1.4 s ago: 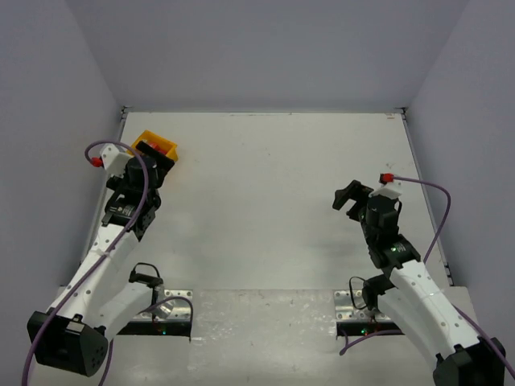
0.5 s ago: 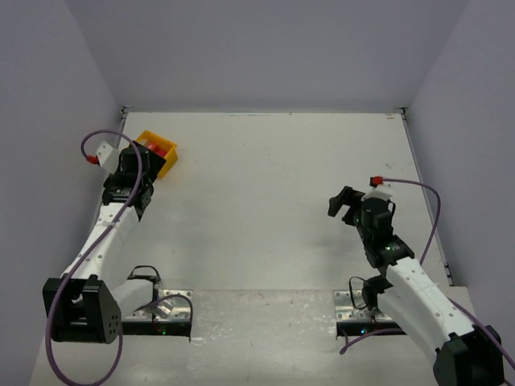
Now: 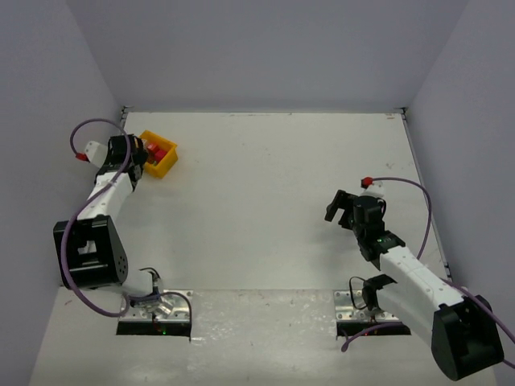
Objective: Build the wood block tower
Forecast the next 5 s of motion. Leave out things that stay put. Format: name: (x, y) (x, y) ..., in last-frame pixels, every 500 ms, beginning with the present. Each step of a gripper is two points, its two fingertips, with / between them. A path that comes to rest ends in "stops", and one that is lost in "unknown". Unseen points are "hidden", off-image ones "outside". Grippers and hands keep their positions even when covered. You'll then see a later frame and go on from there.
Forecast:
yellow plastic bin: (153, 154) (157, 156) (162, 159) (189, 156) (227, 146) (243, 135) (239, 143) (238, 158) (233, 166) (223, 166) (219, 168)
red rectangular block: (159, 153) (163, 156) (166, 159) (193, 157) (236, 157) (245, 152) hidden hidden hidden hidden (239, 217)
orange-red cube: (153, 147) (157, 150) (161, 152) (190, 149) hidden hidden hidden hidden hidden (217, 172) hidden
robot's left gripper: (124, 185)/(137, 161) (130, 167)/(135, 159) (136, 170)/(137, 169) (162, 154)/(163, 154) (209, 144)/(211, 144) (232, 119)/(233, 120) (237, 130)/(238, 131) (242, 144)/(242, 146) (239, 154)/(239, 156) (233, 154)/(233, 155) (232, 158)/(232, 159)

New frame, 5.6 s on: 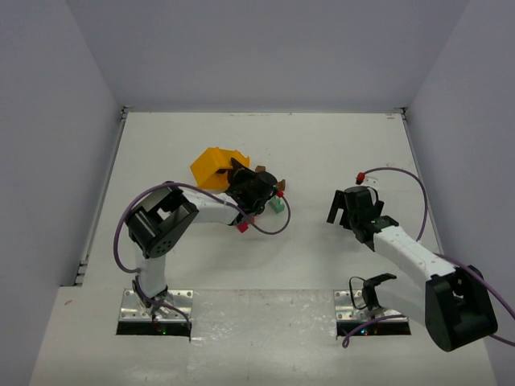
yellow plastic bin: (219, 169) (221, 170) (222, 178) (216, 153) (193, 127) (179, 133) (171, 145) (168, 154) stops
robot's left gripper: (233, 159)/(232, 160) (237, 166)/(236, 167) (239, 177)/(238, 177) (233, 142)/(232, 143) (187, 98)/(188, 99) (165, 123)/(166, 123) (160, 136)/(161, 137) (149, 140)/(167, 145) (137, 103)/(162, 105) (200, 153)/(224, 152) (202, 166)/(226, 162)
robot's right gripper: (333, 214)/(359, 222) (333, 215)/(360, 223) (333, 214)/(359, 223) (333, 215)/(359, 222) (332, 214)/(358, 222) (330, 213)/(355, 220) (329, 213)/(355, 220) (329, 213)/(355, 220) (325, 210)/(350, 217) (317, 214)/(340, 219) (301, 221)/(325, 221)

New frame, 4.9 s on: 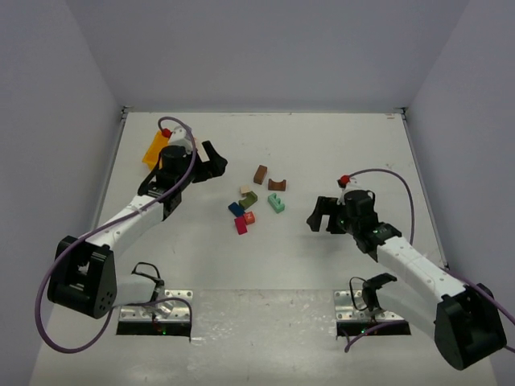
olive green arch block: (248, 199) (248, 199) (248, 199) (248, 199) (248, 200) (248, 200) (253, 183) (257, 177) (258, 181) stops
robot's left gripper: (202, 165)/(226, 162) (205, 165)/(229, 161) (205, 165)/(229, 161) (204, 164)/(228, 159) (205, 165)/(229, 160) (208, 165)/(231, 161) (243, 168)/(256, 174) (259, 186)/(258, 195) (259, 189)/(257, 195) stops
robot's right gripper: (307, 219)/(330, 222) (286, 209)/(311, 206) (271, 189)/(297, 185) (247, 197)/(266, 188) (248, 198)/(256, 193) (253, 195)/(253, 195) (261, 178)/(262, 178) (267, 172)/(267, 172) (267, 177)/(268, 176) stops

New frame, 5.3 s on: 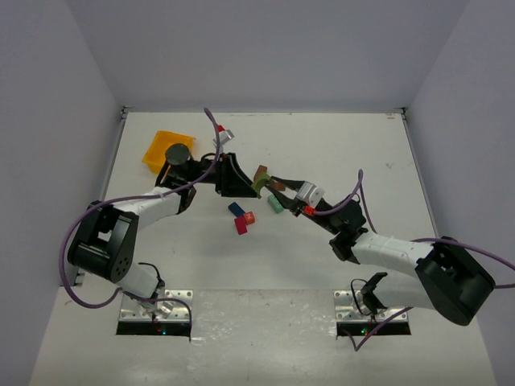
olive green arch block: (261, 184) (271, 172) (278, 164) hidden hidden hidden hidden hidden hidden hidden (315, 195)
robot's left gripper: (259, 192)/(257, 195) (261, 182)/(263, 186) (276, 163)/(280, 172) (304, 181)/(304, 190) (312, 185)/(310, 194) (314, 192)/(310, 200) (314, 192)/(310, 201) (315, 189)/(309, 202) (317, 179)/(307, 202) (301, 162)/(299, 191) (221, 141)/(249, 146)
robot's right gripper: (266, 185)/(270, 179) (267, 194)/(282, 174) (324, 186)/(353, 188) (358, 204)/(382, 221) (359, 207)/(381, 225) (358, 207)/(380, 225) (358, 207)/(380, 225) (357, 207)/(379, 225) (354, 208)/(377, 224) (340, 212)/(365, 222) (297, 187)/(321, 186)

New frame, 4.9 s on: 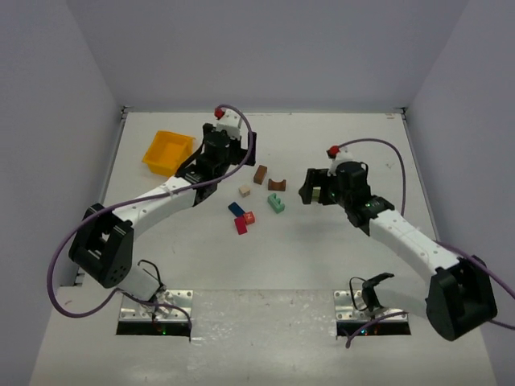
brown arch block: (277, 185) (277, 185) (277, 185) (276, 180) (272, 180) (267, 184) stops
robot's left gripper: (225, 138)/(252, 145) (190, 160)/(213, 150) (190, 162)/(213, 151) (202, 161)/(225, 154) (248, 171)/(257, 175) (261, 182)/(263, 185) (266, 187)/(265, 190) stops
robot's right gripper: (300, 190)/(325, 190) (276, 176)/(301, 180) (281, 183)/(290, 184) (282, 182)/(284, 182) (279, 170)/(280, 170) (271, 181)/(272, 180) (271, 183)/(272, 182) (270, 183)/(271, 181) (268, 186)/(273, 174) (277, 179)/(288, 166) (268, 193)/(273, 185)

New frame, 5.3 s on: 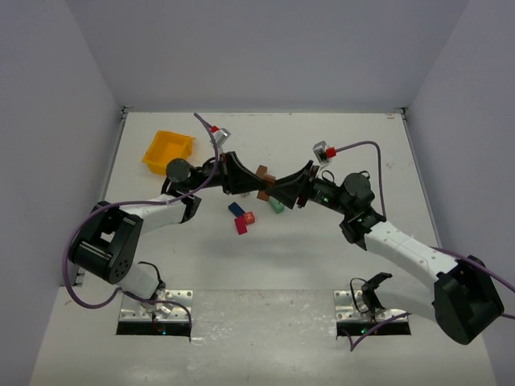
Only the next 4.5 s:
brown arch block: (266, 187) (273, 174) (307, 132) (336, 133) hidden hidden (351, 173) stops
robot's left gripper: (267, 185)/(267, 186) (269, 180)/(269, 181) (264, 168)/(266, 169) (242, 148)/(248, 148) (217, 141)/(229, 140) (213, 142)/(226, 140) (212, 142)/(225, 140) (212, 142)/(225, 140) (211, 149)/(234, 146) (211, 145)/(235, 142)
robot's right gripper: (266, 190)/(270, 185) (271, 178)/(271, 178) (313, 119)/(313, 119) (347, 133)/(347, 133) (357, 157)/(357, 157) (352, 167)/(352, 167) (345, 173)/(347, 168) (342, 179)/(347, 170) (340, 175)/(359, 158) (339, 178)/(356, 162)

